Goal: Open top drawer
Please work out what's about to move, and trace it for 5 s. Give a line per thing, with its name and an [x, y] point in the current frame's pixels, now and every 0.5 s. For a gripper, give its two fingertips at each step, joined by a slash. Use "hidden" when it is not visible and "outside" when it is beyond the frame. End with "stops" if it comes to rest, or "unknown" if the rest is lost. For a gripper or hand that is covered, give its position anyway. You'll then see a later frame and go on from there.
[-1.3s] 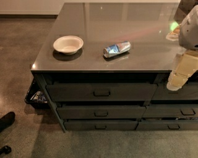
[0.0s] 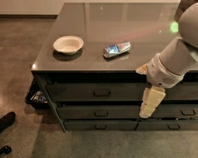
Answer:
robot gripper: [137, 71]/[144, 116] [131, 73]/[136, 115] [126, 76]/[128, 114] [124, 77]/[126, 115] [122, 79]/[123, 116] [118, 81]/[119, 117] [114, 81]/[116, 116] [111, 81]/[113, 116] stops

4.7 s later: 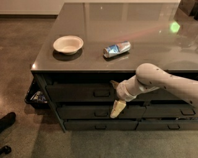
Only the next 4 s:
dark gray drawer: [102, 91] [102, 92] [102, 92] [102, 94] [102, 97] [102, 100] [103, 104] [103, 107] [103, 110]
robot gripper: [111, 81]/[113, 117] [110, 82]/[113, 117] [110, 82]/[112, 117] [109, 84]/[112, 119] [110, 90]/[114, 125] [111, 95]/[117, 131] [112, 101]/[118, 139] [112, 108]/[119, 147] [113, 115]/[121, 156]

